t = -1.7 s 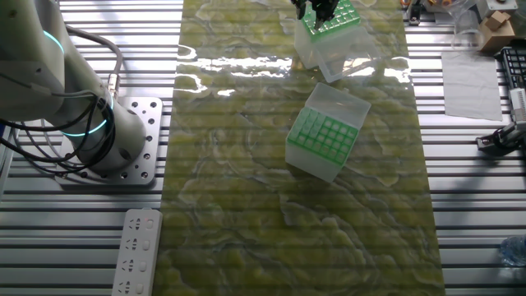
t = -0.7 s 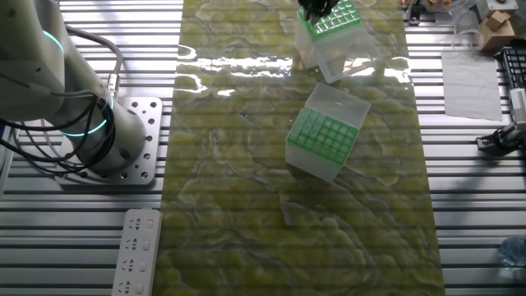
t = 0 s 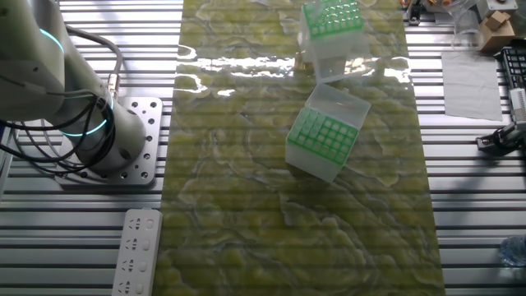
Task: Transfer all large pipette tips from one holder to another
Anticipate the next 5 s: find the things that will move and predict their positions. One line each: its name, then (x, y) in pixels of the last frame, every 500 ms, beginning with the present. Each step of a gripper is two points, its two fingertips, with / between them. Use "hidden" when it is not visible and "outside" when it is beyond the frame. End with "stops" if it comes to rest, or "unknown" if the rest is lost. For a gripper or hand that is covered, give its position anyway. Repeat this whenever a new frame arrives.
large clear pipette tip: (314, 16) (313, 14) (312, 12) (312, 9) (311, 5) hidden hidden hidden hidden (323, 2) (332, 14)
gripper: outside outside outside outside outside outside outside outside outside outside (333, 3)/(337, 5)

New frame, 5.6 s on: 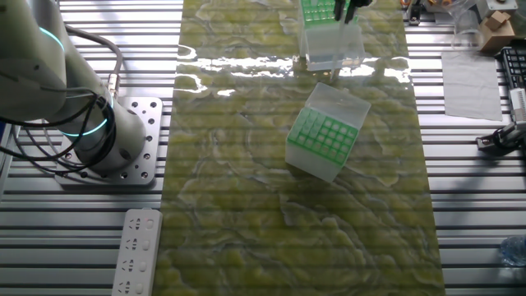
large clear pipette tip: (339, 43) (338, 43) (338, 45) (336, 54) (335, 65) (333, 72) (332, 75) (331, 77) (328, 81) (325, 85) (322, 88)
gripper: (341, 21)/(346, 22) (338, 22)/(343, 25) (340, 21)/(345, 23) (335, 44)/(340, 46) (333, 60)/(338, 62) (332, 64)/(337, 66) (331, 69)/(336, 71) (329, 72)/(334, 74) (327, 75)/(332, 77) (324, 78)/(329, 80) (321, 81)/(325, 82)

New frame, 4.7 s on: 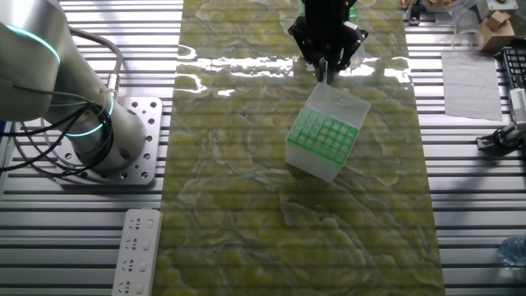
large clear pipette tip: (325, 85) (321, 90) (289, 169) (280, 172) (264, 170) (250, 150) (239, 133) (242, 129) (246, 126) stops
gripper: (324, 79)/(329, 81) (321, 81)/(326, 82) (321, 81)/(326, 82) (320, 79)/(329, 82) (326, 61)/(335, 66) (334, 22)/(334, 22) outside outside outside outside outside

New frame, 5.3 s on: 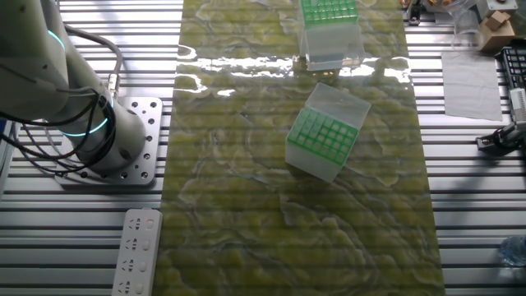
large clear pipette tip: (315, 18) (315, 18) (315, 18) (315, 18) (315, 18) (315, 18) (315, 18) (315, 16) (316, 10) (316, 9) (313, 6)
gripper: outside outside outside outside outside/(316, 2) outside/(317, 9) (313, 1)/(315, 7) (314, 0)/(315, 6) outside outside outside

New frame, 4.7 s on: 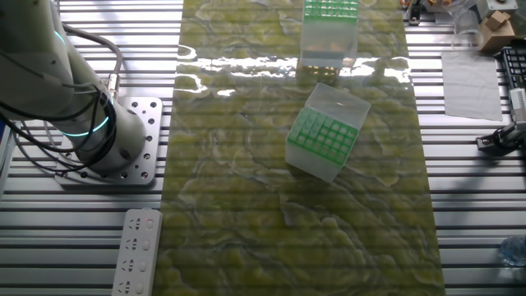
large clear pipette tip: (316, 8) (311, 5) (309, 2) hidden hidden hidden hidden hidden (293, 12) stops

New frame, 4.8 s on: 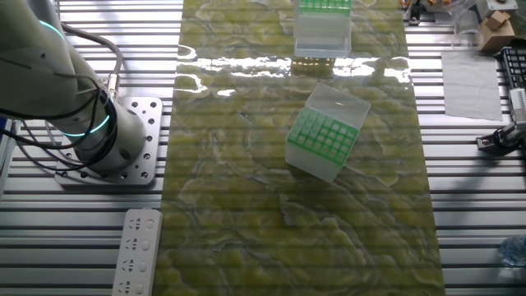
large clear pipette tip: (296, 10) (297, 10) (299, 16) (298, 34) (298, 49) (300, 49) (295, 44) (293, 42) stops
gripper: outside outside outside (294, 19)/(299, 21) (294, 34)/(298, 35) (296, 32)/(301, 33) stops

